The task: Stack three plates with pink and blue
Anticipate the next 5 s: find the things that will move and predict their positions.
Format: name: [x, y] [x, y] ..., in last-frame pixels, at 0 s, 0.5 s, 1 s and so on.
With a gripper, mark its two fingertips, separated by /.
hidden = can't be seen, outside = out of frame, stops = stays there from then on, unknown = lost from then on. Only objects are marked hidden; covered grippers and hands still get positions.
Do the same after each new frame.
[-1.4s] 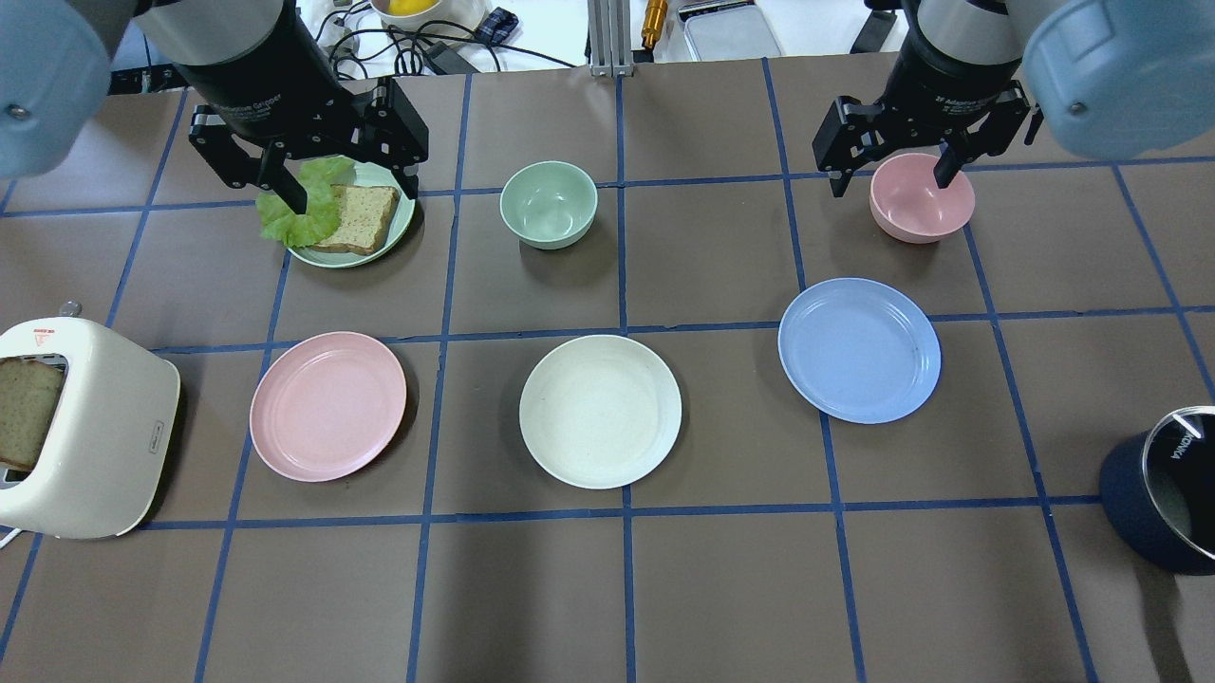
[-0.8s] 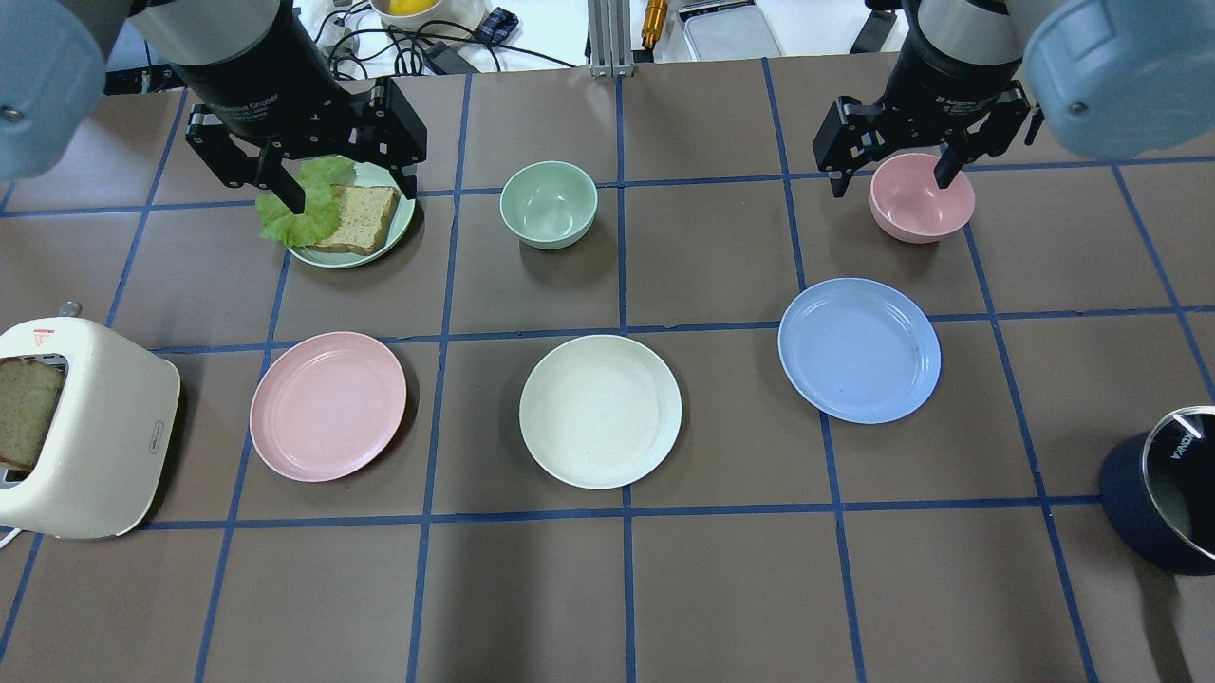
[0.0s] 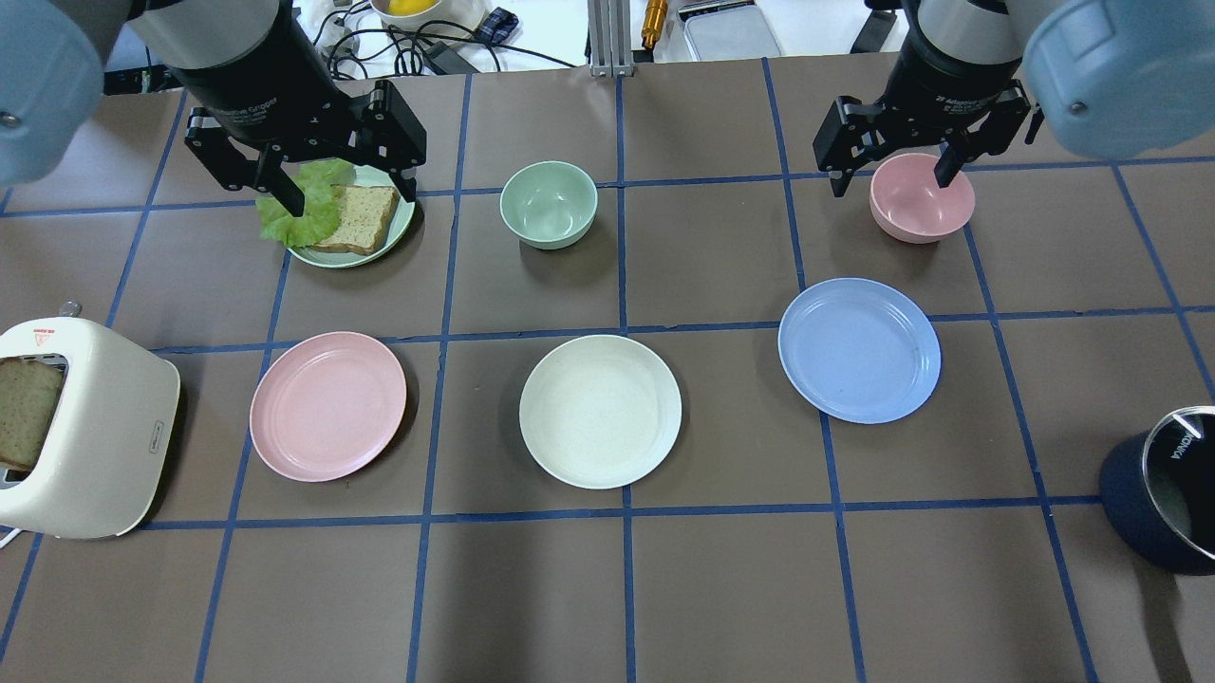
robot's left gripper: [305, 208]/[409, 194] [305, 209]/[409, 195] [306, 212]/[409, 198] [306, 212]/[409, 198] [306, 213]/[409, 199] [329, 252]/[424, 244] [364, 338]/[442, 340] [373, 404]/[441, 405] [378, 418]/[422, 418] [400, 418]/[403, 418] [413, 399]/[416, 399]
robot's right gripper: [841, 186]/[936, 179] [844, 181]/[939, 173] [841, 178]/[938, 169] [855, 148]/[961, 139] [852, 144]/[958, 137] [872, 125]/[984, 115] [858, 147]/[961, 139] [873, 177]/[967, 173] [915, 263]/[996, 265] [909, 320]/[981, 324] [915, 346]/[980, 352]

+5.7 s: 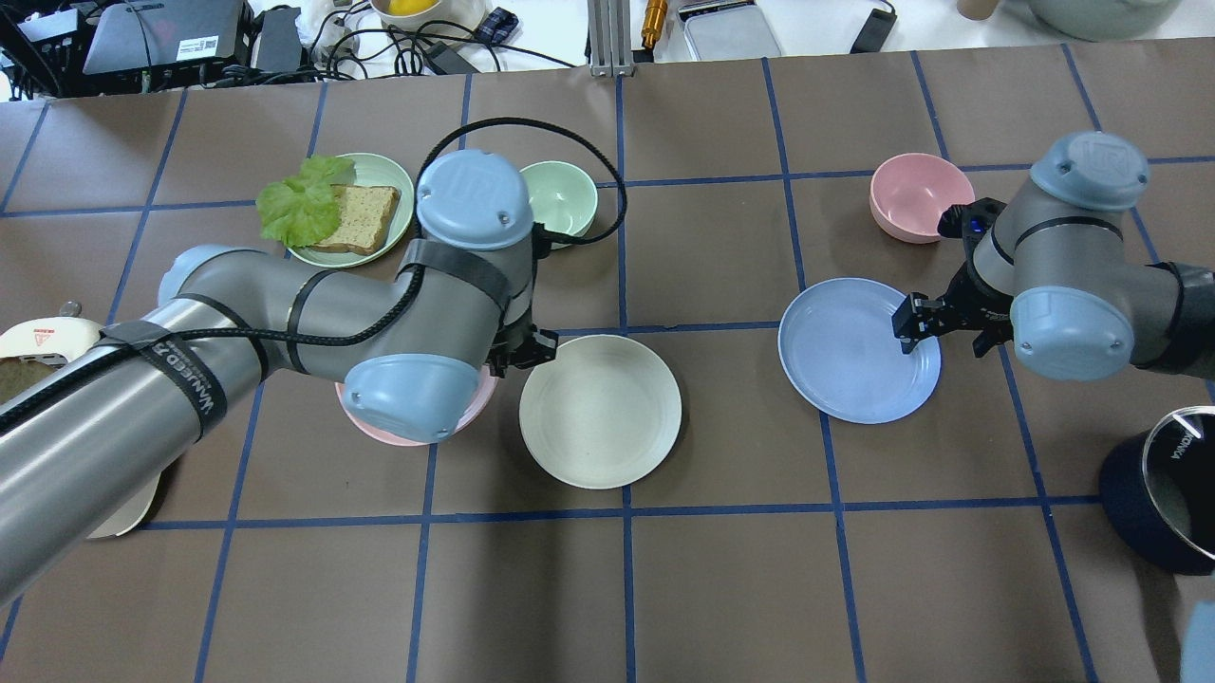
pink plate: [420, 370] [562, 401] [591, 413] [597, 413] stops
blue plate: [858, 349] [858, 349] [858, 349] [860, 352] [864, 346] [867, 322] [805, 303] [709, 312] [614, 342] [599, 382] [602, 406]
robot's left gripper: [543, 367]/[546, 367] [649, 397]/[652, 397] [671, 418]/[674, 418] [658, 403]/[697, 411] [599, 333]/[679, 341] [482, 273]/[569, 274] [374, 270]/[471, 257] [346, 241]/[443, 230] [322, 247]/[421, 241] stops
robot's right gripper: [907, 348]/[973, 352] [909, 353]/[967, 358] [916, 360]/[956, 363] [923, 360]/[952, 362] [936, 359]/[940, 359] [948, 320]/[952, 320] [903, 302]/[906, 302] [790, 299]/[793, 300] [686, 360]/[690, 361] [677, 401]/[681, 402] [663, 398]/[699, 408]

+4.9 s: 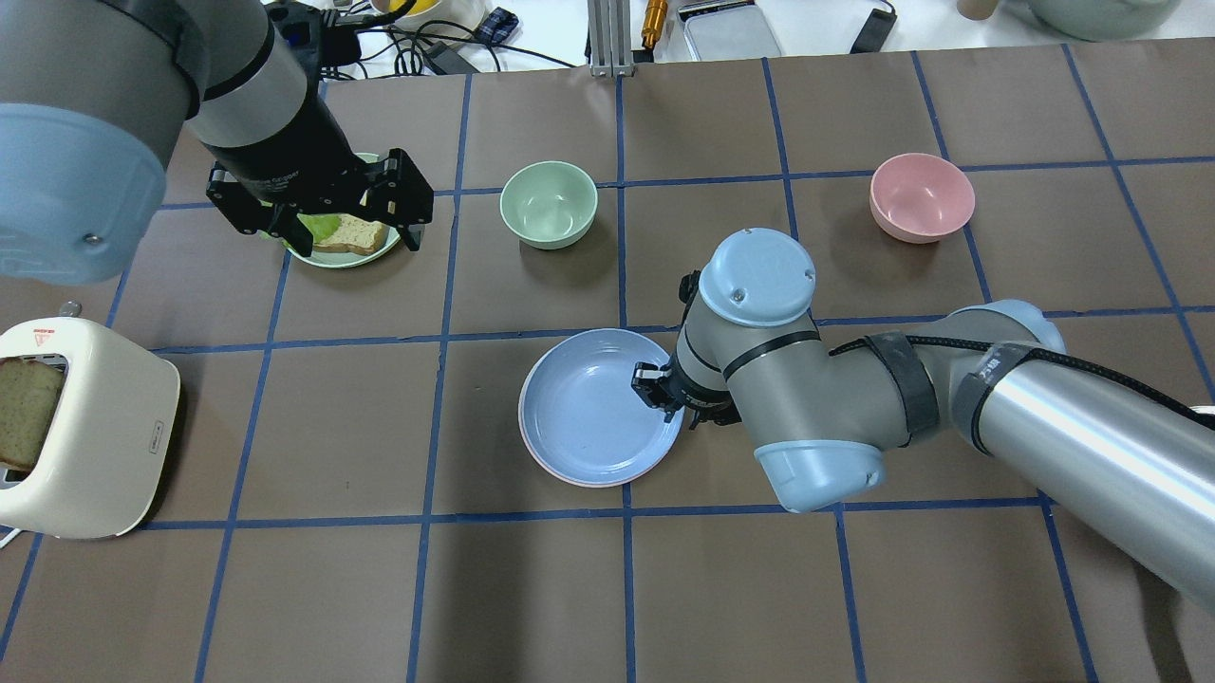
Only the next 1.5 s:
robot's right gripper: [675, 410]/[688, 414] [683, 327]/[754, 335] [807, 207]/[894, 205] [844, 155]/[941, 148]

